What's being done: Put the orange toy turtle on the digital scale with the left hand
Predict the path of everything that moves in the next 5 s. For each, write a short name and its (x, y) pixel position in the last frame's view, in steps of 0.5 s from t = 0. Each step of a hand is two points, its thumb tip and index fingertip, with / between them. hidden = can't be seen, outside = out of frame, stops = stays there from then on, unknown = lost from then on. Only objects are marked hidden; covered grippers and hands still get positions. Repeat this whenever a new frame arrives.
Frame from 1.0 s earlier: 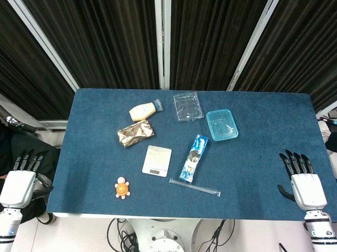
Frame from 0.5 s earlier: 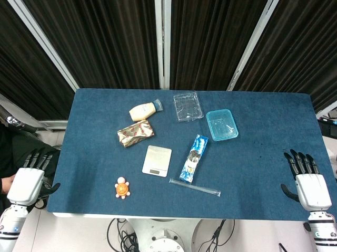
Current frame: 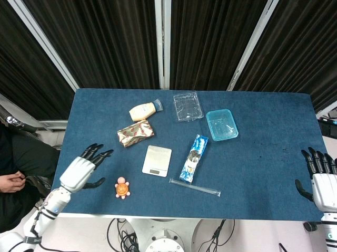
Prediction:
left robot hand: (105, 178)/(113, 151) (129, 187)/(138, 157) (131, 191)/(144, 161) (134, 192)/(148, 164) (137, 188)/(150, 163) (137, 182)/(150, 163) (139, 182)/(151, 163) (139, 182)/(151, 163) (140, 182)/(151, 164) (139, 181)/(152, 163) (130, 186)/(142, 156)

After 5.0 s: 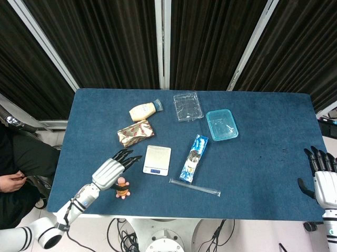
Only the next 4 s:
orange toy turtle: (122, 188) (122, 188) (122, 188) (121, 189) (123, 182) (138, 157) (153, 156) (161, 153) (162, 152)
left robot hand: (130, 186)/(142, 156) (121, 193)/(137, 168) (119, 198)/(134, 181) (122, 198)/(131, 185) (125, 191)/(132, 179) (142, 166)/(147, 155) (158, 163)/(163, 153) (160, 164)/(170, 150) (152, 161)/(164, 142)
right robot hand: (299, 178)/(305, 149) (298, 175)/(303, 146) (297, 175)/(303, 145) (299, 176)/(305, 146) (300, 176)/(306, 146) (304, 174)/(313, 144) (309, 173)/(321, 143) stops

